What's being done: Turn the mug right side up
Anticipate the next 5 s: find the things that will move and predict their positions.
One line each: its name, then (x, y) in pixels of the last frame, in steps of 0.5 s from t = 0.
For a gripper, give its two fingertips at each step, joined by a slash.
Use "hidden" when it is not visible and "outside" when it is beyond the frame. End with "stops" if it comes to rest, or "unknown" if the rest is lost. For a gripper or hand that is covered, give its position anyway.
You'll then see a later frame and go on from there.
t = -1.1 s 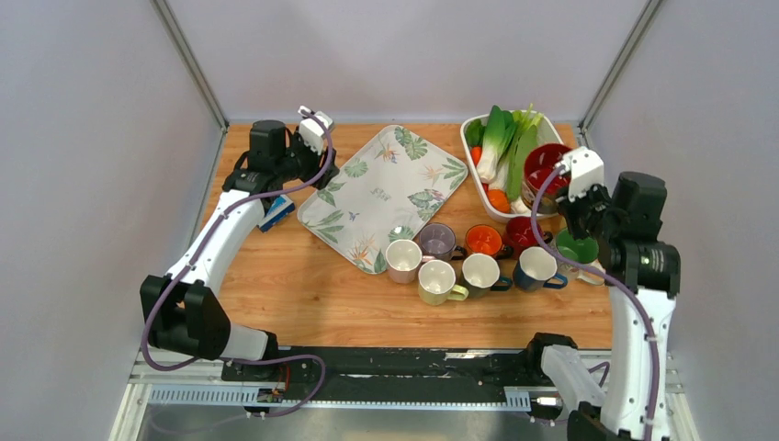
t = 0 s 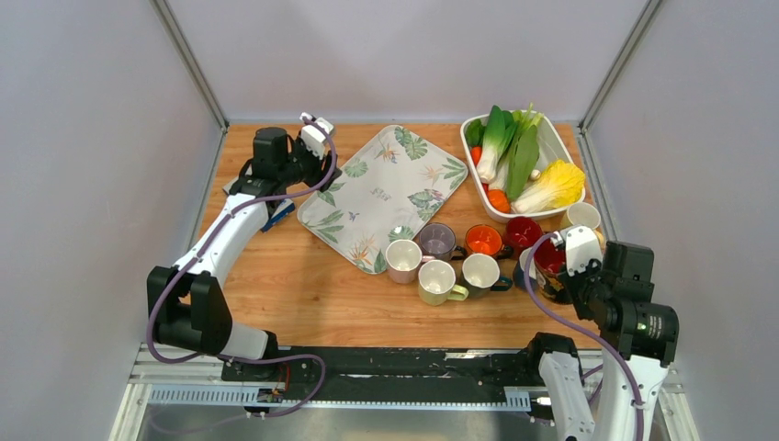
dark patterned mug with red interior: (556, 267) (577, 275) (590, 281) (582, 282) (577, 290) (580, 289) (582, 289) (582, 292) stops
robot's left gripper: (326, 160)/(341, 171) (327, 160)/(341, 171) (327, 160)/(341, 172) (326, 159)/(341, 170) (328, 158)/(342, 169) (328, 153)/(342, 164) (328, 153)/(342, 165) (329, 159)/(343, 170) (329, 157)/(343, 169) (323, 141)/(339, 151) (294, 139)/(314, 146)
robot's right gripper: (577, 297)/(584, 294) (589, 310)/(597, 309) (591, 307)/(599, 309) (588, 307)/(596, 307) (584, 316)/(591, 315) (587, 317)/(596, 315) (587, 324)/(609, 319) (583, 325)/(611, 318) (600, 289)/(645, 277) (577, 152)/(623, 146) (555, 110)/(598, 116)

